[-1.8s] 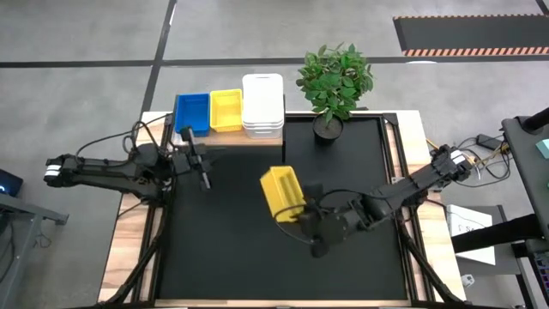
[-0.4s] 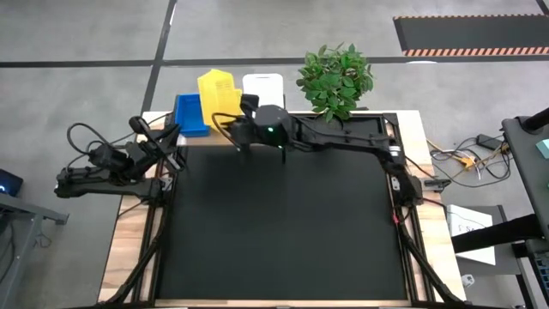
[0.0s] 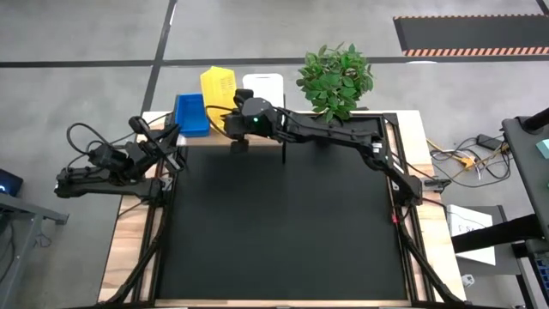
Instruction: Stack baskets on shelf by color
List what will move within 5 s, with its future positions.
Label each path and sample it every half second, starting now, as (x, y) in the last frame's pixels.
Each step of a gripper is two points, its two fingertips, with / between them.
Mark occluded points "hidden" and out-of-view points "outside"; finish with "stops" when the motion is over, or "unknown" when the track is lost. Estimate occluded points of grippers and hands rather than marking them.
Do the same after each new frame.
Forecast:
left gripper: (181, 128)/(178, 124) (181, 128)/(178, 124) (181, 128)/(178, 124) (182, 128)/(179, 124) (191, 132)/(188, 128) (212, 140)/(210, 136) (233, 149)/(232, 144) (245, 151)/(244, 147) (243, 145)/(241, 139) (241, 137)/(237, 127) (230, 123)/(228, 111)
right gripper: (223, 118)/(225, 115) (226, 115)/(227, 112) (226, 118)/(228, 114) (226, 121)/(228, 110) (236, 129)/(237, 115) (260, 147)/(261, 131) (283, 165)/(284, 147) (304, 176)/(304, 160) (315, 175)/(315, 167) stops

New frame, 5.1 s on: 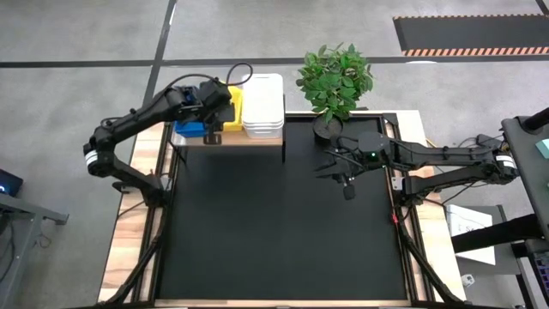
left gripper: (228, 120)/(226, 108) (229, 118)/(227, 106) (228, 117)/(226, 106) (228, 116)/(227, 108) (229, 116)/(227, 110) (229, 115)/(227, 112) (224, 112)/(222, 108) (219, 109)/(217, 105) (219, 112)/(218, 105) (225, 114)/(223, 104) (229, 129)/(227, 118)

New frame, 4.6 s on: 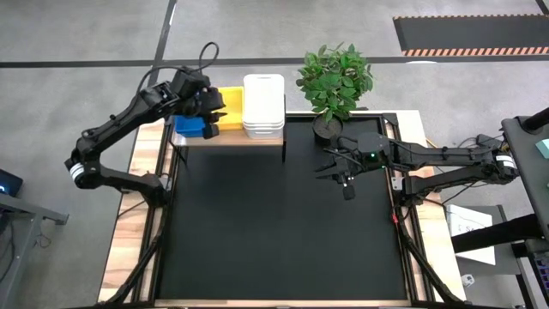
left gripper: (226, 114)/(224, 104) (229, 132)/(228, 122) (232, 150)/(231, 140) (228, 165)/(228, 154) (214, 173)/(216, 164) (199, 181)/(204, 173) (202, 184)/(207, 176) (209, 185)/(211, 179) (217, 185)/(217, 182) stops
right gripper: (315, 177)/(315, 170) (313, 177)/(313, 170) (312, 177)/(312, 171) (313, 174)/(314, 166) (317, 165)/(320, 153) (321, 155)/(327, 140) (334, 167)/(335, 159) (351, 170)/(351, 164) (354, 179)/(354, 176) stops

